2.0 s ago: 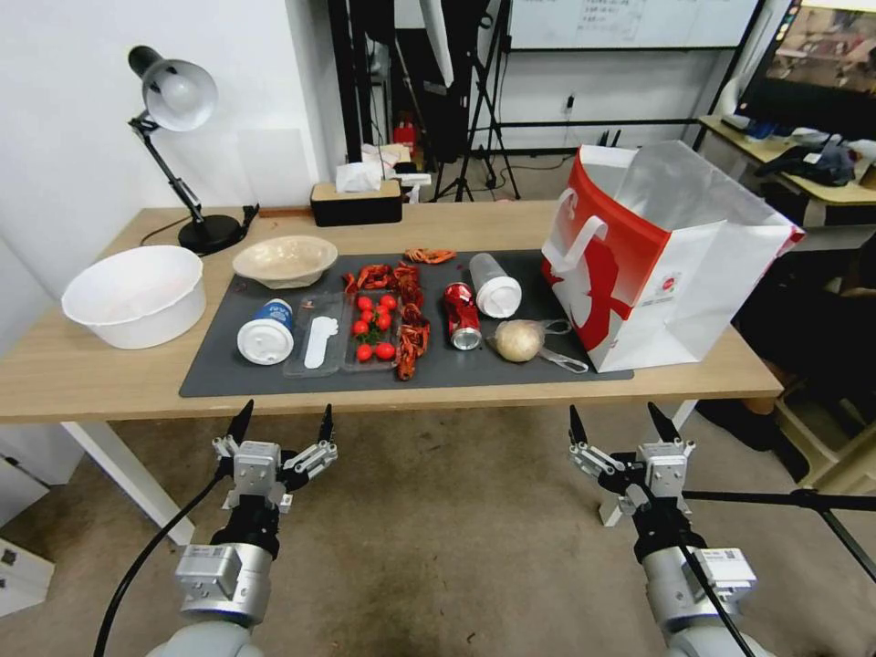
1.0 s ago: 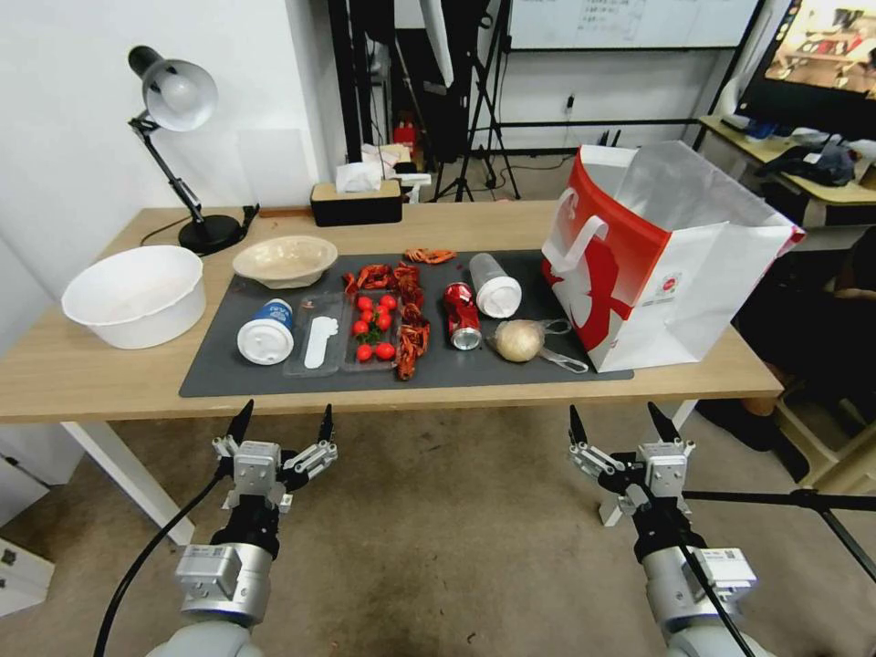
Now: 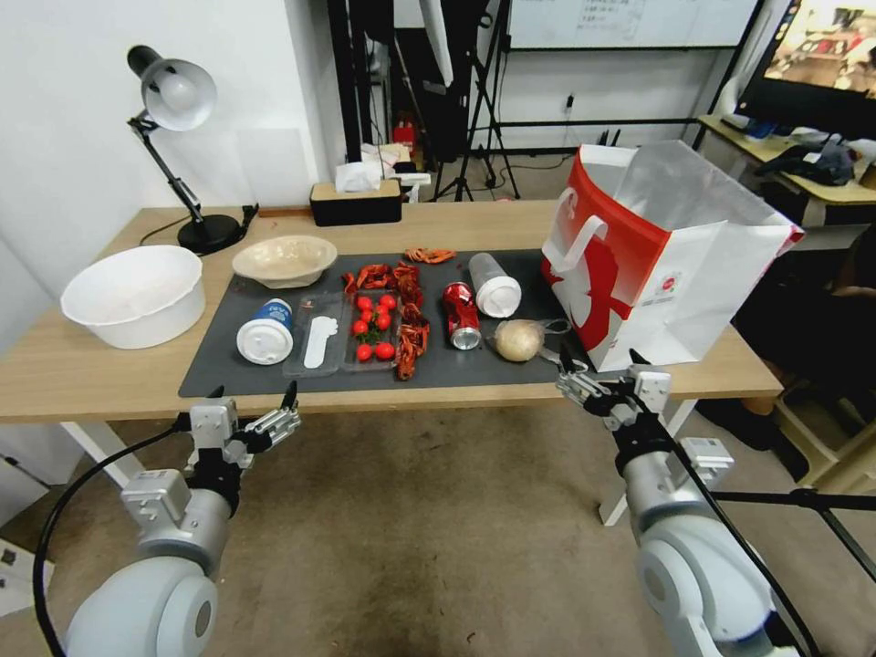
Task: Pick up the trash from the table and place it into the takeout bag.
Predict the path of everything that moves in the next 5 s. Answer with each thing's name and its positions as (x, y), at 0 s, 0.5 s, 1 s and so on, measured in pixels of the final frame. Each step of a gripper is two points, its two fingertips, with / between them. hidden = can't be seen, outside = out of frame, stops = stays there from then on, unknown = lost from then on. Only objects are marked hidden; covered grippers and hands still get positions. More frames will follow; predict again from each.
bun in clear plastic bag: (521, 341) (521, 341) (521, 341) (520, 337) (517, 323) (543, 243) (667, 143) (703, 159) (693, 171) hidden hidden
robot's left gripper: (224, 388)/(294, 382) (219, 389)/(290, 384) (204, 389)/(278, 383) stops
robot's right gripper: (627, 346)/(560, 341) (585, 330)/(527, 323) (549, 327)/(494, 324) (532, 334)/(499, 333) (520, 336)/(513, 335) (522, 247)/(518, 246) (706, 114)/(701, 113) (702, 165)/(697, 163) (721, 173)/(682, 161) (724, 132)/(665, 102) (643, 169)/(577, 172)

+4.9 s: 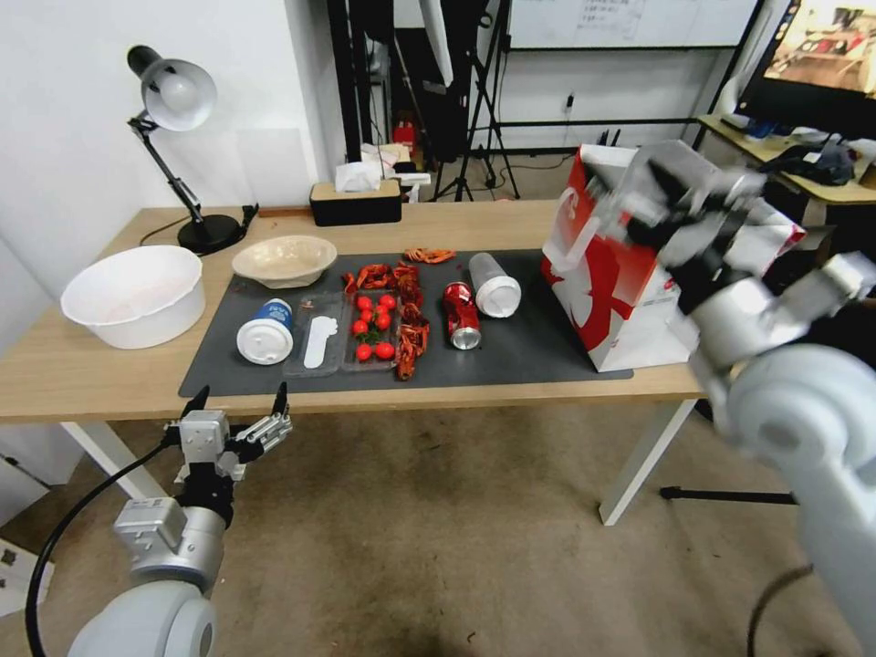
red soda can: (461, 315) (461, 315) (461, 315) (461, 315) (461, 315) (461, 315) (461, 313) (460, 304) (458, 268) (604, 186) (691, 137)
robot's right gripper: (667, 143)/(603, 135) (605, 240)/(537, 258) (613, 352)/(543, 361) (596, 403)/(530, 408) (576, 347)/(513, 346) (520, 319)/(465, 318) (488, 328)/(443, 327) (478, 331)/(450, 330) (477, 288)/(448, 285) (649, 129)/(613, 116) (704, 180)/(668, 164)

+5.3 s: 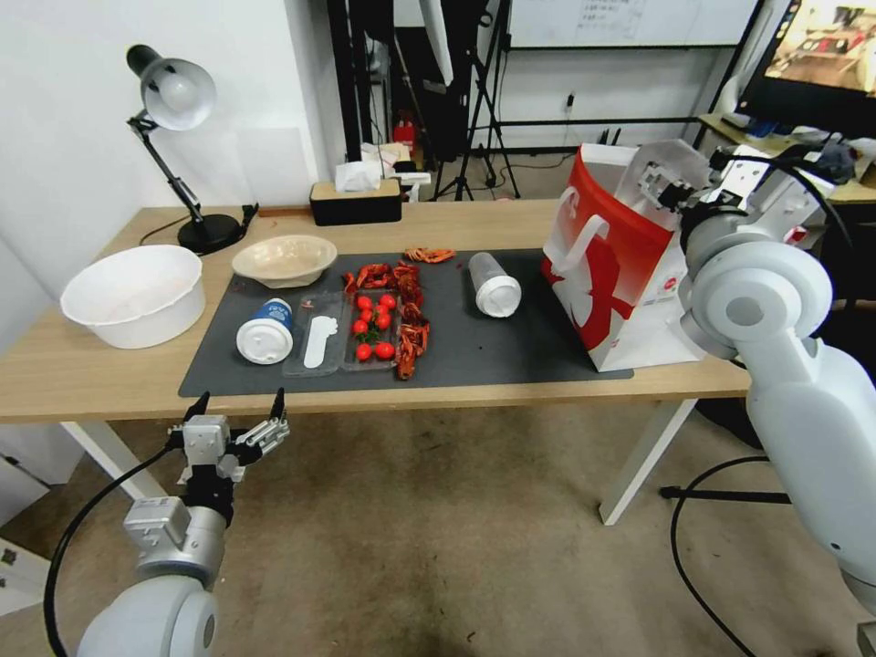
clear plastic cup with white lid: (493, 285) (493, 285) (493, 285) (493, 285) (493, 285) (493, 285) (493, 285) (493, 285) (493, 284) (491, 276) (480, 237)
robot's right gripper: (710, 184)/(658, 159) (653, 127)/(590, 114) (576, 275)/(505, 300) (586, 376)/(516, 390) (587, 395)/(519, 406) (593, 382)/(526, 390) (571, 320)/(513, 317) (539, 289)/(487, 284) (530, 282)/(479, 279) (522, 287)/(475, 284) (512, 290)/(475, 288)

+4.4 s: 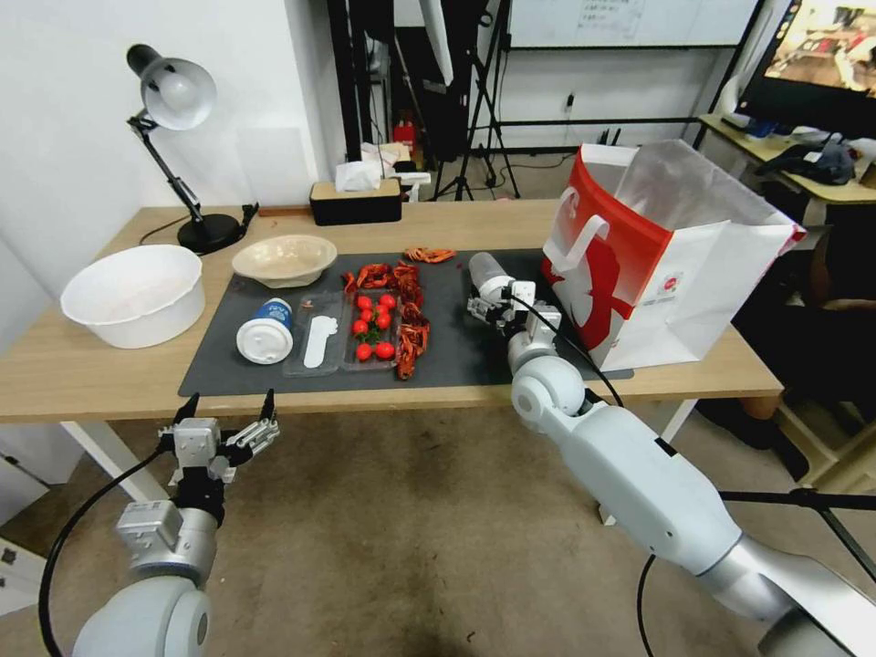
clear plastic cup with white lid: (493, 283) (483, 244) (472, 205) (575, 181) (677, 156) hidden hidden hidden hidden hidden hidden
robot's left gripper: (200, 395)/(272, 390) (198, 394)/(270, 390) (200, 395)/(272, 391) (201, 395)/(273, 391) (205, 395)/(277, 391) (206, 393)/(278, 391) (206, 393)/(278, 391) (204, 394)/(276, 391) (206, 395)/(277, 393) (206, 395)/(277, 393) (214, 373)/(281, 371)
robot's right gripper: (523, 287)/(475, 283) (513, 289)/(476, 287) (496, 238)/(455, 236) (608, 123)/(556, 116) (715, 168)/(658, 157) (732, 163)/(657, 144) (642, 119)/(576, 118) (564, 271)/(497, 301) (595, 368)/(527, 381) (601, 396)/(536, 405) (598, 387)/(532, 396)

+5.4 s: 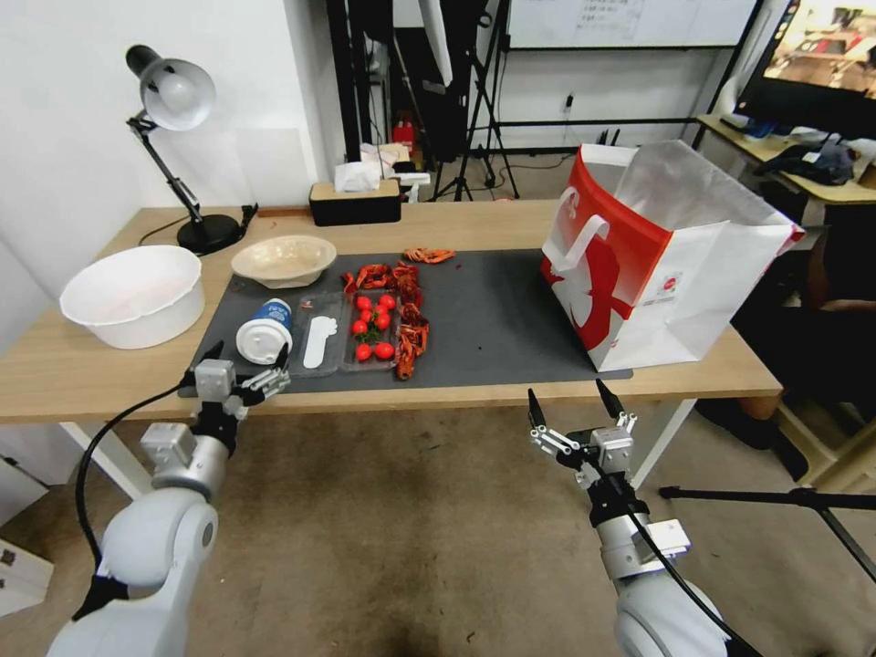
blue paper cup with white lid: (267, 331) (267, 331) (266, 330) (274, 311) (345, 238) (464, 183) (565, 155) (665, 138) (691, 157) hidden hidden
robot's left gripper: (224, 342)/(287, 344) (237, 327)/(296, 330) (235, 330)/(293, 334) (239, 325)/(280, 329) (317, 245)/(356, 259) (423, 184)/(459, 202) (543, 150)/(581, 170) (638, 131)/(682, 152) (665, 152)/(708, 172) (641, 154)/(700, 185) (544, 99)/(606, 112)
robot's right gripper: (598, 380)/(532, 389) (600, 376)/(534, 384) (600, 375)/(533, 384) (598, 375)/(532, 383) (601, 371)/(534, 378) (608, 362)/(540, 370) (609, 353)/(542, 362) (609, 353)/(543, 363) (612, 351)/(545, 360) stops

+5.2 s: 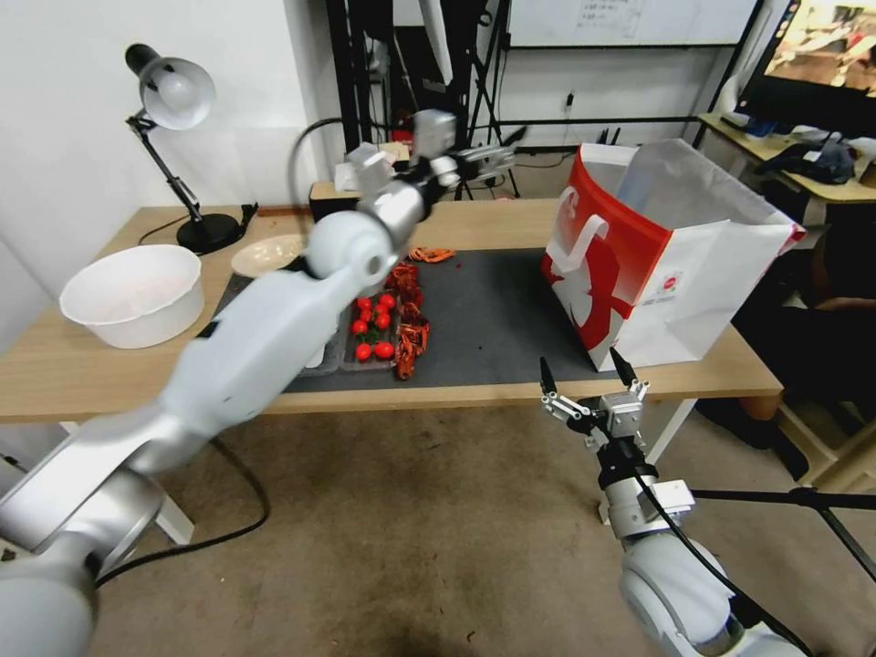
robot's left gripper: (478, 113)/(535, 124) (370, 158)/(424, 170) (284, 233)/(342, 246) (202, 282)/(270, 288) (175, 343)/(246, 345) (170, 363)/(242, 365) (195, 318)/(264, 327) (231, 286)/(283, 316) (244, 252)/(289, 288) (254, 256)/(294, 291) (271, 258)/(287, 275)

